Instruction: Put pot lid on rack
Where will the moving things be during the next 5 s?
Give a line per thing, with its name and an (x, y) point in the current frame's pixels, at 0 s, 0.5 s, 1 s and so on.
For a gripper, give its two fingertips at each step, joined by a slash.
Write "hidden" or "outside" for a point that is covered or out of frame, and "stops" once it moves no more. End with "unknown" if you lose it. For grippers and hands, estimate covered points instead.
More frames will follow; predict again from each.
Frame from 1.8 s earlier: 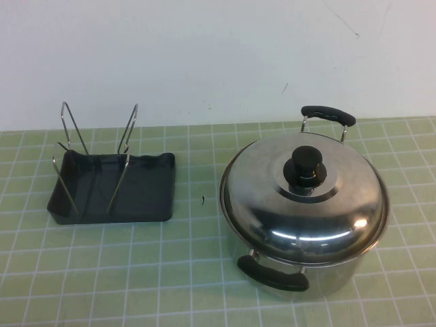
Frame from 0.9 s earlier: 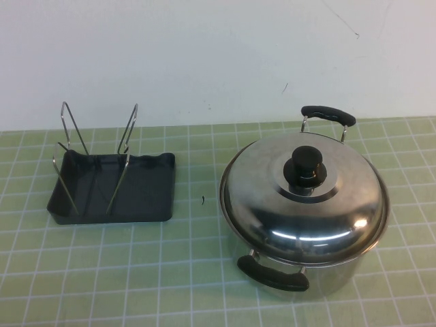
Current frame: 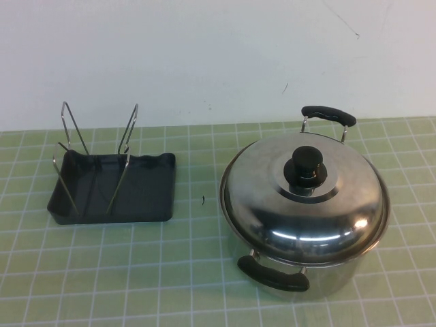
steel pot lid with black knob: (305, 196) (305, 196) (305, 196) (305, 196) (305, 194) (305, 189) (300, 145) (177, 163) (113, 195) (93, 207) (33, 99)
left gripper: outside outside (16, 168)/(5, 159) (47, 184)/(35, 174) (67, 192)/(52, 183) (66, 188)/(49, 180) (60, 177)/(53, 176) (52, 174)/(70, 208) (79, 203)/(83, 226) (91, 206)/(87, 217) (52, 99)/(44, 104)
right gripper: outside outside (428, 99)/(433, 87) (348, 128)/(359, 108) (292, 149)/(309, 123) (289, 152)/(307, 126) (290, 114)/(316, 84) (169, 112)/(196, 59) (103, 150)/(125, 99) (95, 155)/(121, 77) (208, 29)/(226, 1)

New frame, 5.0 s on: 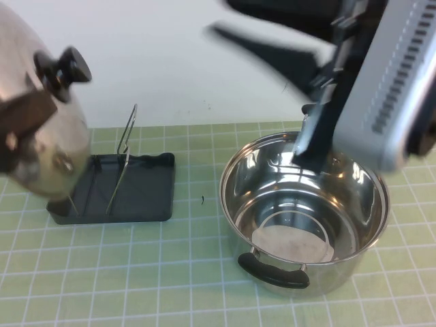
steel pot lid with black knob: (33, 99) (93, 96) (97, 113) (100, 129) (103, 139) stops
black wire lid rack: (111, 181) (111, 181) (115, 180) (120, 179) stops
left gripper: (52, 99)/(44, 104) (123, 102)/(113, 97) (117, 99)/(102, 91) (112, 96)/(90, 85) (109, 94)/(83, 82) outside outside outside outside (10, 229)/(3, 221) (13, 228)/(5, 220)
right gripper: (208, 29)/(226, 1) (334, 106)/(334, 99) (333, 114)/(334, 106) (331, 121)/(335, 113) (330, 126)/(335, 117) outside outside outside outside outside outside

